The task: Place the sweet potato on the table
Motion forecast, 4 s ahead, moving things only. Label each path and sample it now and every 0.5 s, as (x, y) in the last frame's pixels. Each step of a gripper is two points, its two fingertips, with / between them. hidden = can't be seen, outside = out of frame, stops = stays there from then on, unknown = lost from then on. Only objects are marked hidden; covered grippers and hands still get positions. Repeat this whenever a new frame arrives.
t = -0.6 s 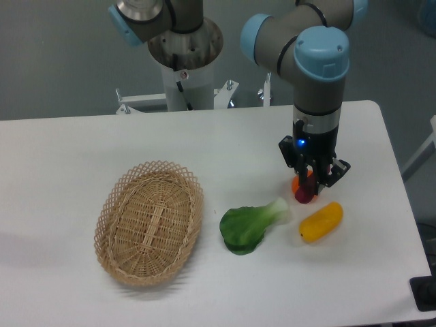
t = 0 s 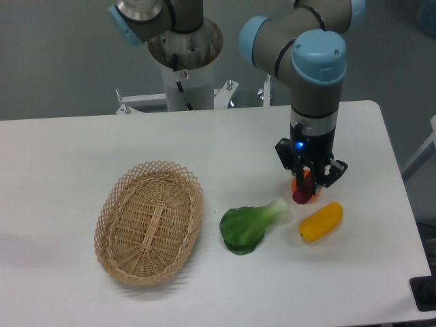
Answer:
purple sweet potato: (304, 189) (299, 216) (295, 242) (289, 254) (283, 252) (280, 254) stops
gripper: (310, 190)/(305, 187) (305, 194)/(299, 193) (296, 242)/(290, 241) (293, 259)/(287, 257) (288, 254)/(283, 251) (305, 255)/(271, 241) (321, 258)/(282, 244) (370, 229)/(322, 219) (395, 154)/(353, 135)

